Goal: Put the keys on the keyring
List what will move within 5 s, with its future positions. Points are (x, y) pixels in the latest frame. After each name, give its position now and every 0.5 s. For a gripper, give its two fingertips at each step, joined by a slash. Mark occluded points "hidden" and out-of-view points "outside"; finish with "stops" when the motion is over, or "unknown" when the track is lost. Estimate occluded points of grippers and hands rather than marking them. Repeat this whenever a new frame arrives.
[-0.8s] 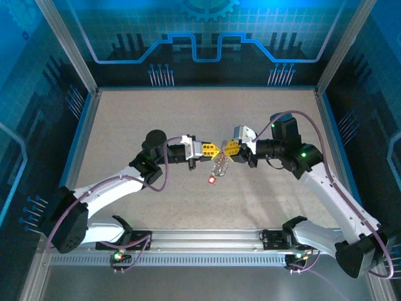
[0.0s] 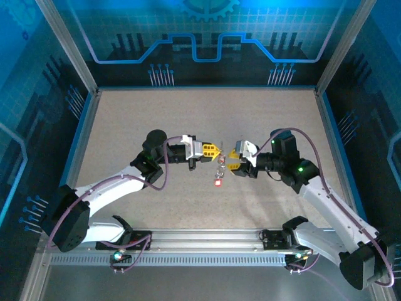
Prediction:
large metal keyring with small rings: (221, 160) (219, 160) (220, 159) (217, 159) (219, 160) (217, 160) (217, 155) (215, 153) (208, 155) (200, 157) (204, 158)
key with red and white tag: (218, 182) (218, 181) (216, 181) (218, 180) (219, 183) (218, 181) (219, 175) (217, 170) (213, 170) (209, 169) (210, 164)
key with red tag: (222, 156) (222, 156) (223, 155) (224, 153) (225, 151) (222, 151) (217, 147) (215, 145) (207, 147) (199, 149) (209, 147)
key with black tag: (218, 176) (218, 176) (217, 176) (217, 176) (218, 178) (217, 175) (217, 167) (214, 164) (202, 163) (190, 162) (195, 170)
robot's left gripper: (220, 152)/(220, 152) (220, 151)/(220, 152) (220, 151)/(220, 151) (218, 151)/(218, 151) (217, 153)/(217, 154) (218, 153)/(218, 153) (203, 140)/(206, 150) (170, 131)/(181, 142) (156, 128)/(171, 137) (145, 126)/(163, 134) (140, 126)/(158, 133)
robot's right gripper: (227, 165)/(229, 156) (221, 163)/(224, 153) (220, 157)/(223, 152) (224, 153)/(224, 153) (227, 150)/(227, 150) (227, 150)/(227, 150) (225, 136)/(225, 136) (224, 128)/(224, 128) (223, 119)/(223, 119) (207, 136)/(207, 136) (207, 142)/(207, 141)

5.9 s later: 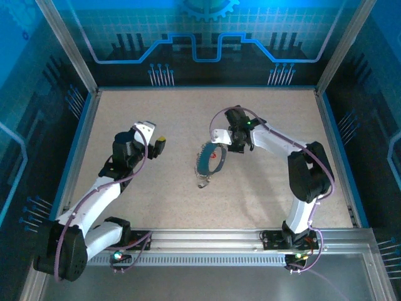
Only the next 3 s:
key with red tag: (226, 145) (230, 148) (233, 151) stops
robot's left gripper: (144, 129)/(162, 137) (145, 130)/(162, 138) (145, 130)/(165, 140) (135, 136)/(157, 139) (135, 147)/(156, 149) (127, 140)/(148, 139) (127, 141)/(148, 139)
robot's right gripper: (231, 144)/(231, 144) (233, 144)/(233, 144) (245, 151)/(247, 144) (249, 138)/(269, 125) (257, 154)/(278, 148) (259, 138)/(280, 135) (257, 140)/(278, 136)

